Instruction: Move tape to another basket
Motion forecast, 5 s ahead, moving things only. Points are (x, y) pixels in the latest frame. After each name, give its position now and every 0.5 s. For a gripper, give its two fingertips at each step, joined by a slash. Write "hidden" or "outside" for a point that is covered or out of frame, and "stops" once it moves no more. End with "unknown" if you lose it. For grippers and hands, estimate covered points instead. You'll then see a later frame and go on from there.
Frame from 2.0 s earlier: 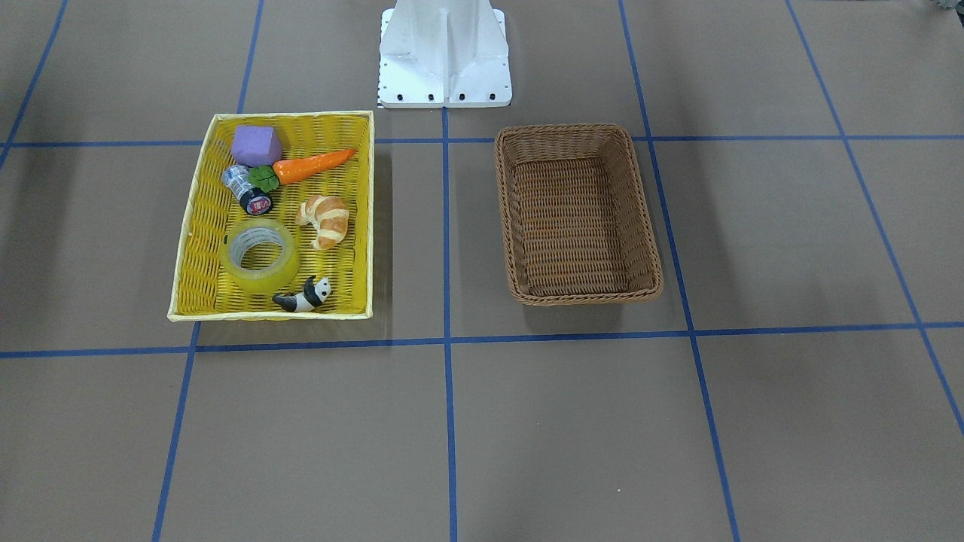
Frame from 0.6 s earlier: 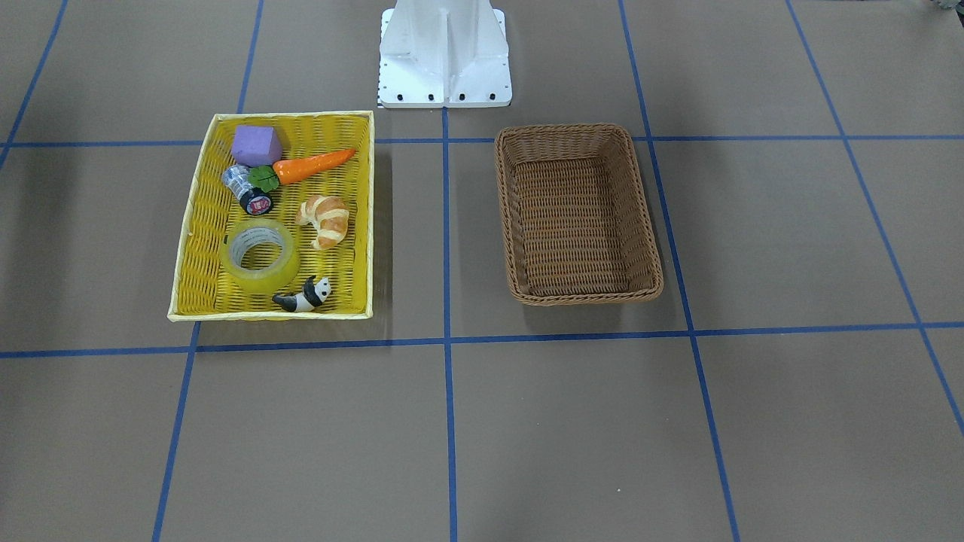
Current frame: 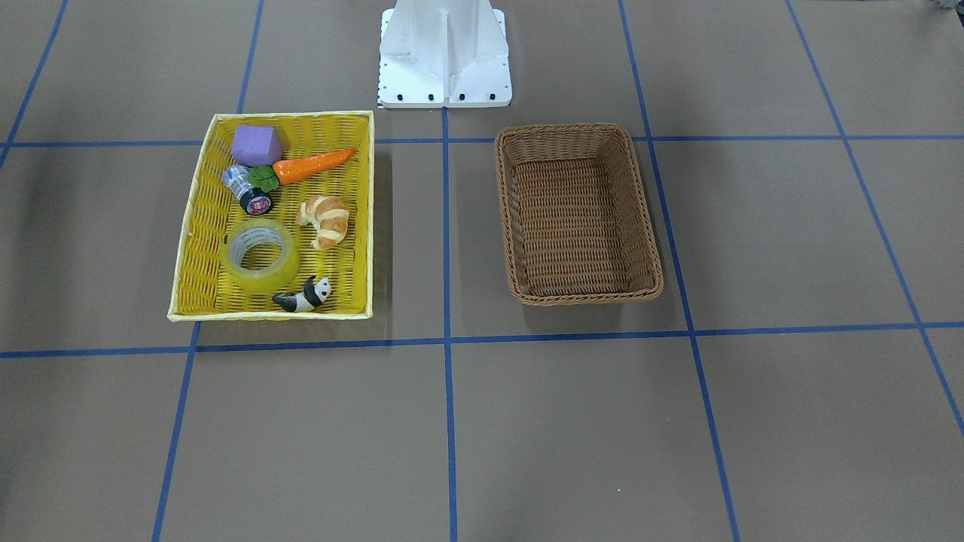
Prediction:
yellow tape roll: (262, 256) (262, 256) (262, 256) (262, 256) (262, 256) (262, 256) (247, 263) (230, 272) (190, 291) (279, 295) (363, 287)
robot's left gripper: outside outside outside outside outside outside outside outside outside (868, 236)/(812, 200) (696, 228)/(648, 183)
robot's right gripper: outside outside (130, 244)/(61, 288) (224, 258)/(160, 290) (253, 252)/(201, 277) (259, 258)/(218, 278) (244, 270)/(228, 278) (188, 295)/(173, 302) (175, 316)/(157, 322) (247, 319)/(229, 325) (349, 320)/(333, 327)

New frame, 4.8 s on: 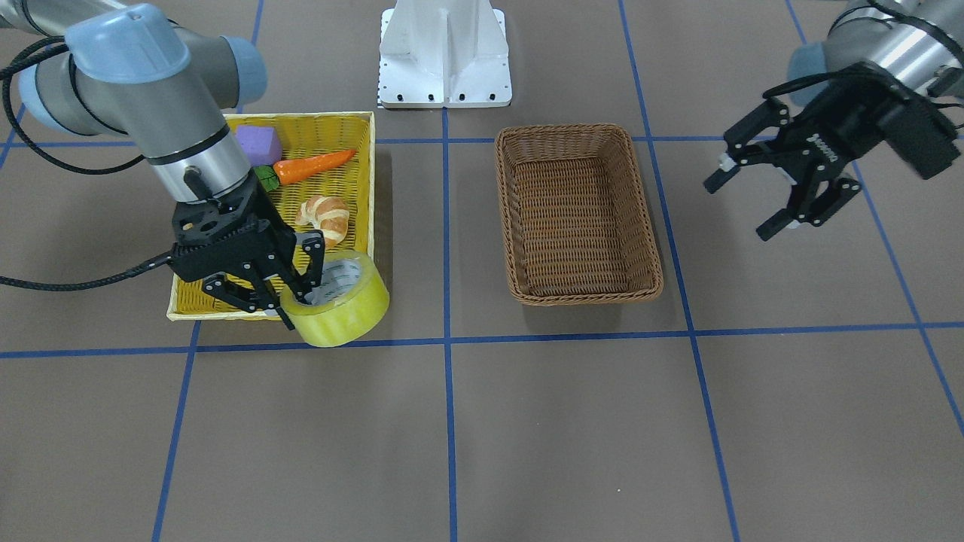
yellow tape roll: (336, 298) (412, 265) (487, 233) (494, 224) (501, 215) (505, 209) (506, 204) (508, 199) (533, 197) (555, 203) (558, 214)
robot's left gripper: (761, 231)/(711, 188) (603, 208)/(559, 160) (576, 208)/(535, 157) (574, 215)/(532, 166) (560, 216)/(519, 168) (540, 212)/(516, 184) (544, 215)/(520, 188) (548, 206)/(526, 182) (576, 196)/(565, 184) (596, 197)/(587, 187) (592, 212)/(581, 202)
robot's right gripper: (311, 320)/(295, 327) (414, 299)/(398, 307) (469, 261)/(455, 270) (485, 237)/(472, 247) (486, 239)/(473, 249) (495, 225)/(472, 243) (486, 197)/(430, 241) (349, 269)/(280, 299) (140, 329)/(59, 351) outside outside

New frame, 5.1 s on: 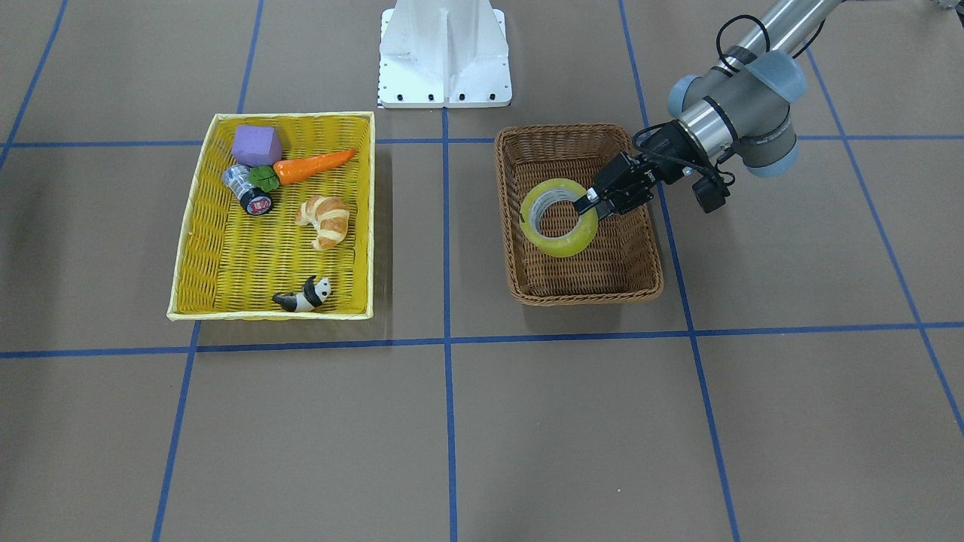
yellow tape roll: (559, 217) (566, 228) (576, 232) (583, 241) (587, 247) stops
robot's left gripper: (592, 214)/(581, 205) (599, 226)/(586, 216) (610, 227)/(585, 202) (654, 248)/(624, 216) (776, 287)/(732, 258) (957, 284)/(891, 263) outside outside outside outside outside

